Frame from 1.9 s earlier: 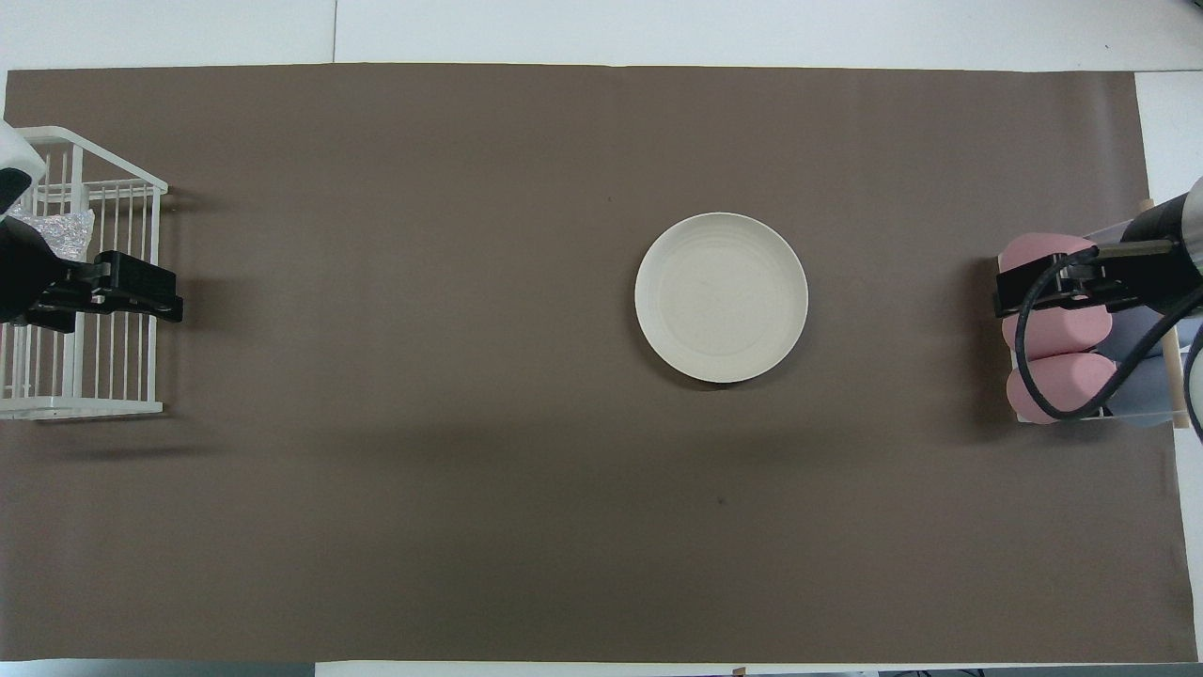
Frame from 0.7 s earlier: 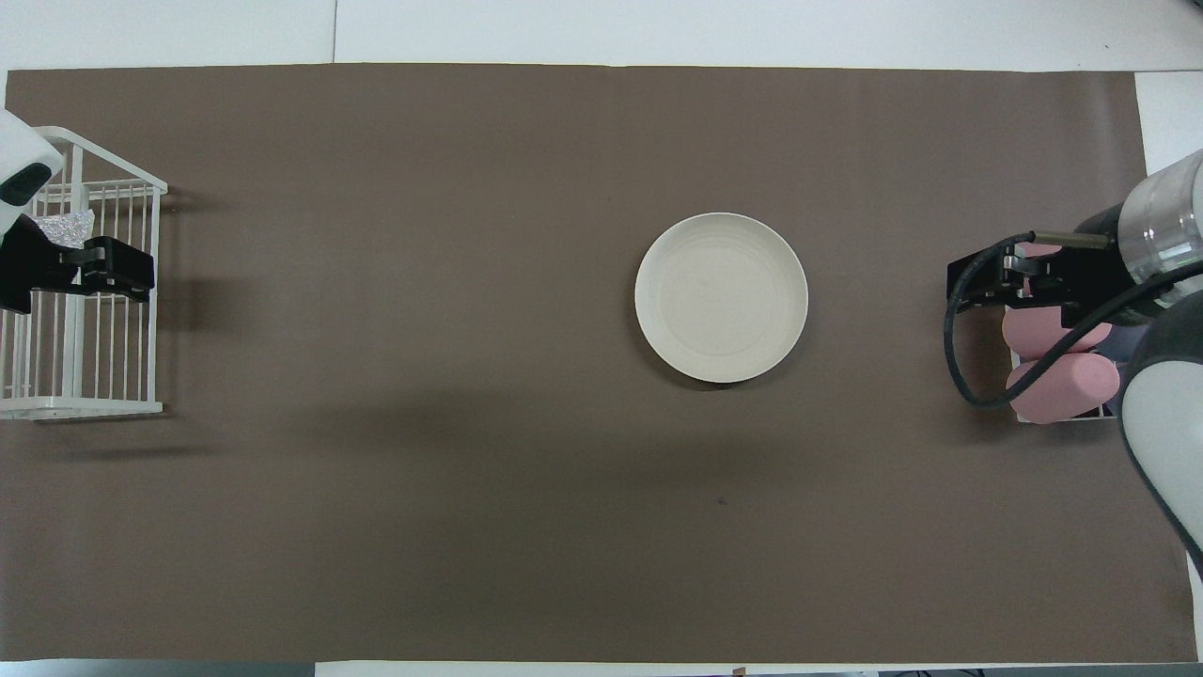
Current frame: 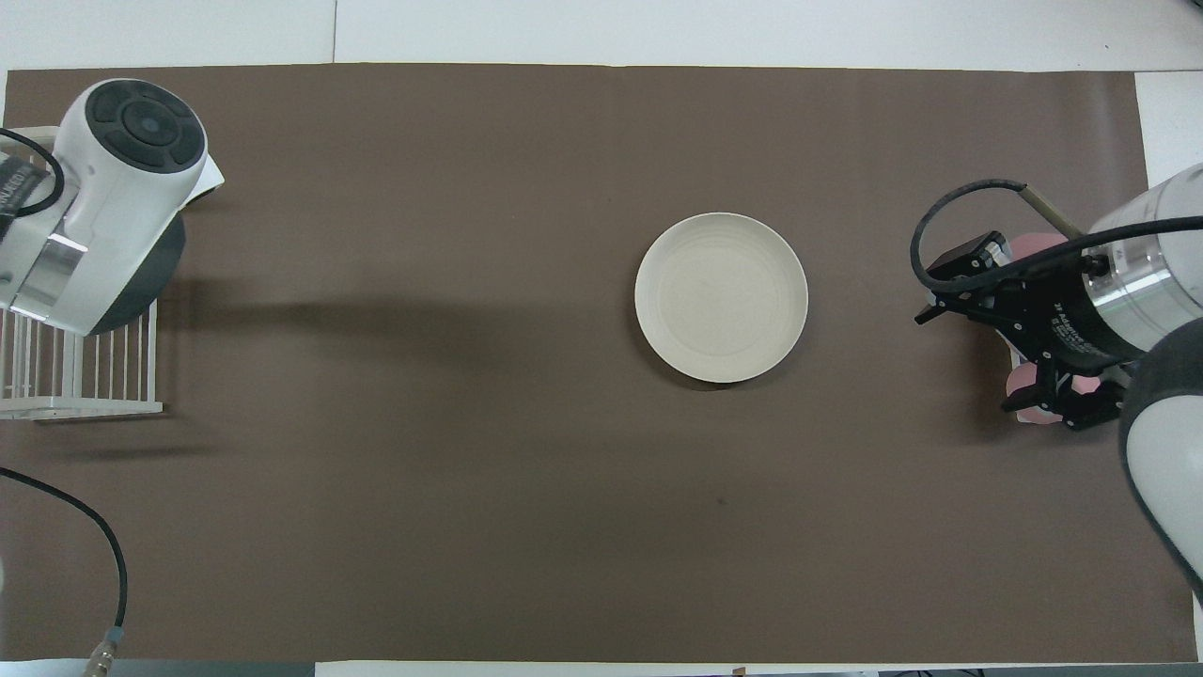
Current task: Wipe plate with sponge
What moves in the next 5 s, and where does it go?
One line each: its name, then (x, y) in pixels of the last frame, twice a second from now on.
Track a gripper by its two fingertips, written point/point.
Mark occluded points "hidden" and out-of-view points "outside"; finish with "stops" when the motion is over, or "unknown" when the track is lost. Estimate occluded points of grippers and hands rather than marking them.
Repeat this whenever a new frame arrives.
silver mesh sponge: hidden hidden hidden hidden hidden (200, 293) (328, 304) (443, 352) (507, 402) (535, 432) (532, 436)
robot's left gripper: (125, 250)/(23, 227) (112, 244)/(20, 209) (94, 251)/(10, 225) (52, 242)/(47, 241) (62, 246)/(57, 246) (196, 273)/(192, 274) (299, 267)/(296, 270) (408, 341)/(408, 344) (486, 393)/(486, 395) (497, 420)/(497, 422) (497, 423)/(497, 424)
robot's right gripper: (1004, 397)/(924, 317) (914, 435)/(851, 341) (884, 453)/(831, 353) (875, 459)/(828, 357) (859, 469)/(811, 367) (848, 474)/(805, 369) (828, 489)/(786, 384) (776, 500)/(745, 392) (659, 524)/(643, 415) (602, 504)/(591, 401) (574, 507)/(563, 406)

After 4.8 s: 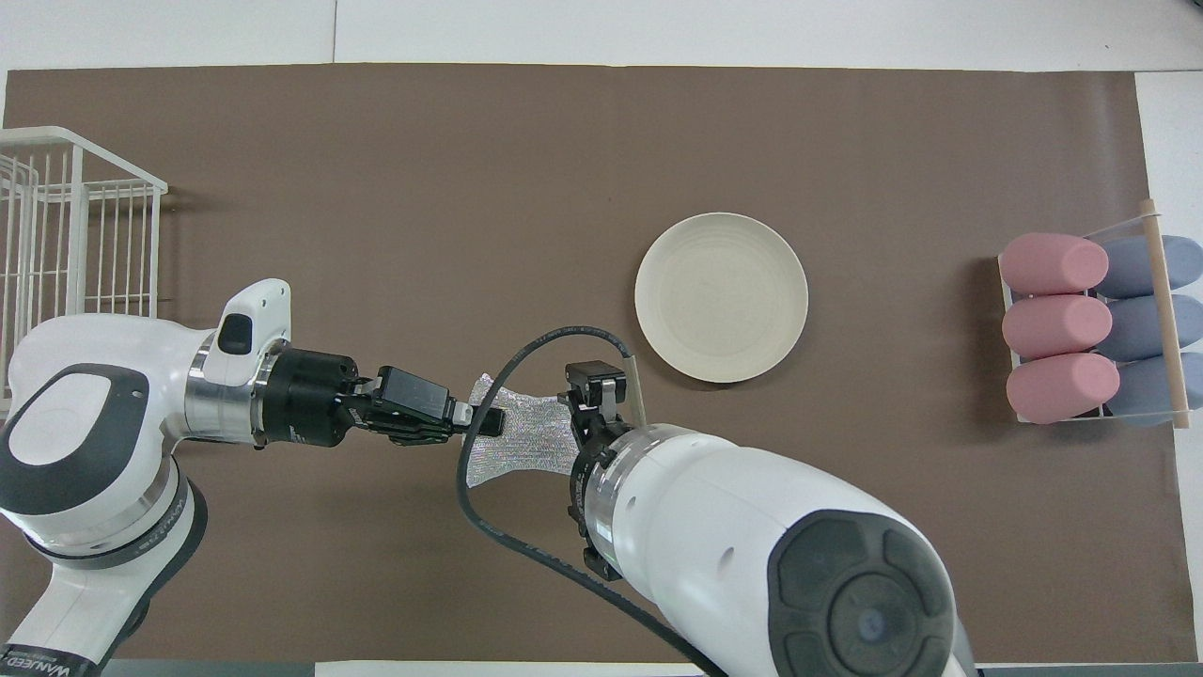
silver mesh sponge: (534, 434) (530, 438) (527, 441) (524, 445) (534, 438) (587, 394) (661, 341) (704, 341) (726, 329) (697, 333) (715, 328)
robot's left gripper: (497, 421)/(497, 422) (497, 426)/(497, 428) (497, 427)/(497, 428) (498, 431)/(498, 432) (489, 433)/(486, 450) (428, 422)/(408, 442) (388, 434)/(343, 442) (362, 434)/(309, 435) (360, 428)/(307, 430) stops
robot's right gripper: (582, 502)/(571, 400) (570, 498)/(561, 401) (561, 461)/(558, 426) (558, 450)/(557, 439) (558, 449)/(557, 440) (618, 382)/(615, 375) (696, 328)/(694, 323) (727, 331)/(724, 326) (760, 312)/(757, 308) (714, 320)/(712, 315) (749, 306)/(746, 301)

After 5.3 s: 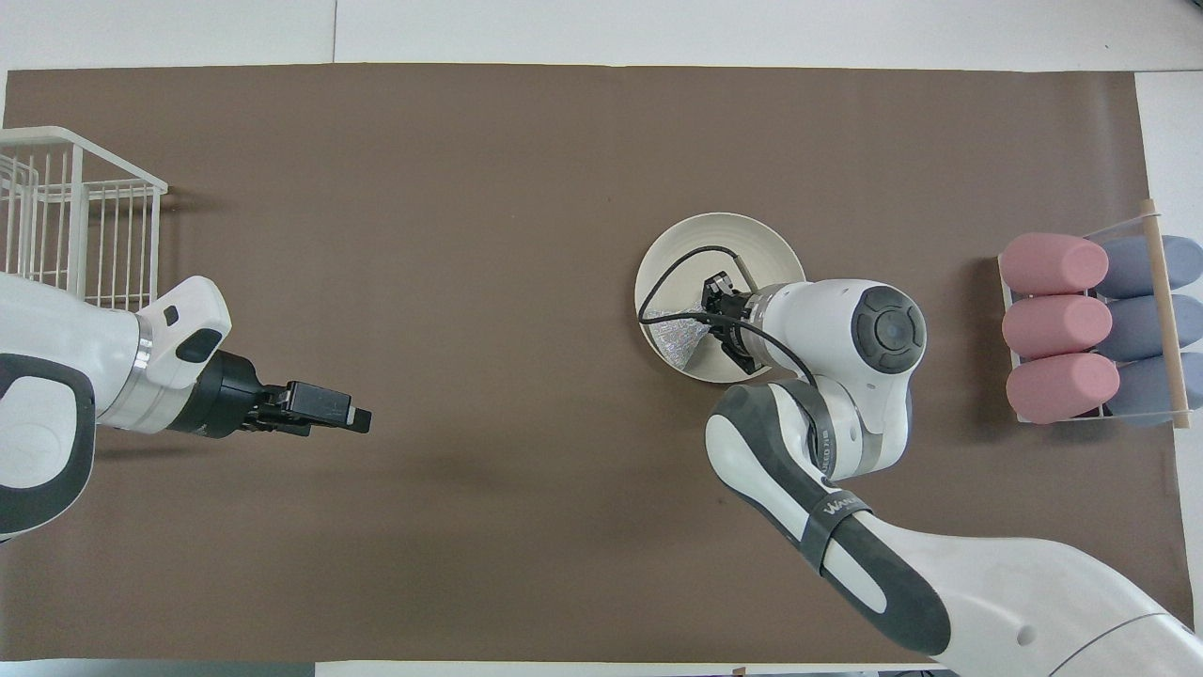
silver mesh sponge: (680, 335) (663, 339) (682, 359) (707, 446) (648, 471) (641, 463) (641, 463) (640, 458) (637, 434) (552, 398) (459, 383)
robot's left gripper: (363, 421)/(308, 425) (363, 420)/(308, 425) (364, 408)/(309, 420) (414, 351)/(389, 395) (494, 356)/(479, 414) (642, 430)/(611, 478) (645, 443)/(629, 466) (638, 450)/(636, 455) (616, 427)/(615, 431) (530, 388)/(528, 392) (441, 364)/(438, 367)
robot's right gripper: (706, 324)/(703, 319) (687, 333)/(685, 328) (717, 350)/(714, 344) (748, 441)/(745, 432) (694, 467)/(692, 457) (684, 453)/(681, 444) (683, 452)/(681, 443) (682, 455)/(679, 444) (776, 484)/(726, 406) (926, 420)/(836, 365) (1006, 378)/(907, 355)

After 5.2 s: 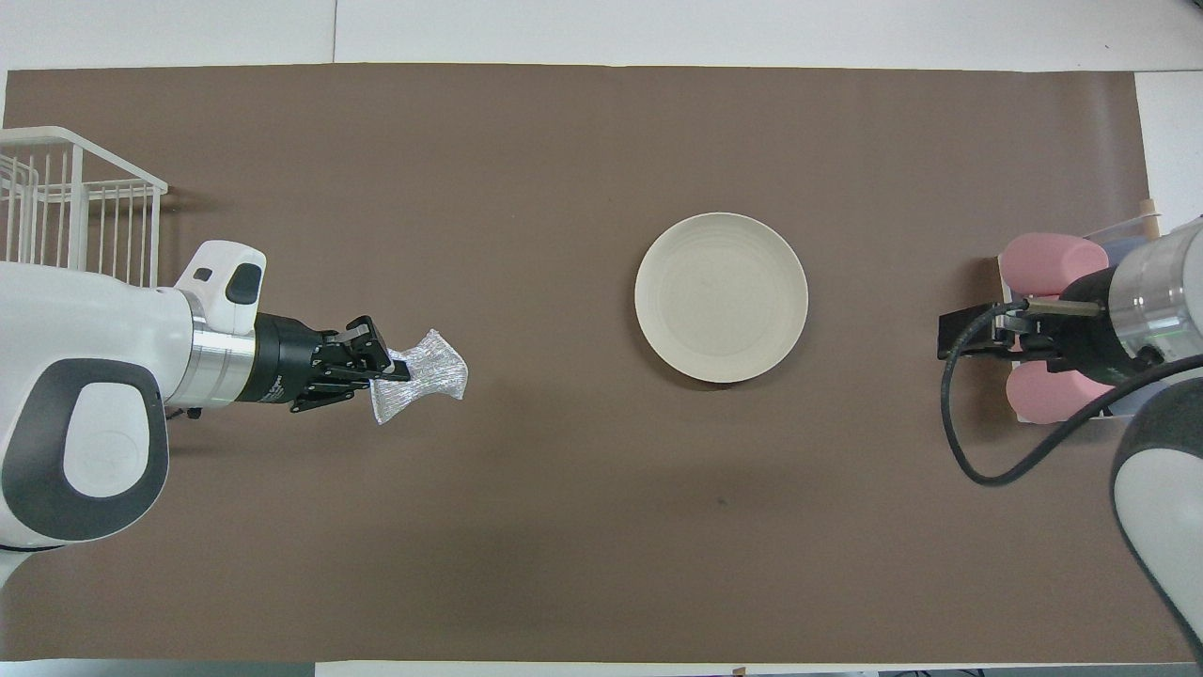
silver mesh sponge: (419, 376) (316, 370) hidden hidden hidden hidden hidden hidden hidden hidden hidden
robot's left gripper: (402, 370)/(398, 373) (294, 361)/(289, 363) (137, 330)/(130, 331) outside outside (37, 285)/(31, 285) (49, 280)/(43, 281) (92, 275)/(16, 278) (113, 269)/(20, 278) (128, 242)/(25, 259) (183, 255)/(79, 282)
robot's right gripper: (1047, 357)/(945, 347) (1095, 326)/(993, 332) (1117, 290)/(1016, 294) (1120, 276)/(1016, 282) (1122, 280)/(1018, 285) (1124, 280)/(1019, 285) (1129, 280)/(1025, 284) (1179, 287)/(1074, 285) stops

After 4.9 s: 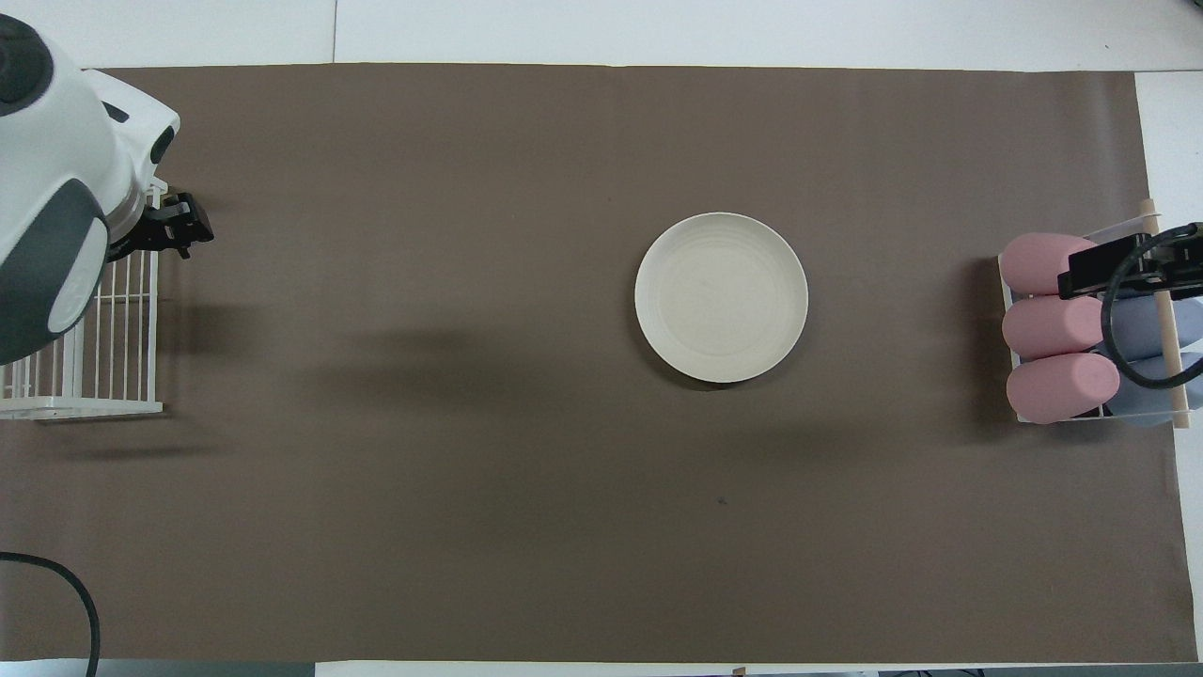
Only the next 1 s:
robot's left gripper: (172, 248)/(67, 271) (212, 286)/(113, 316) (200, 323)/(96, 335)

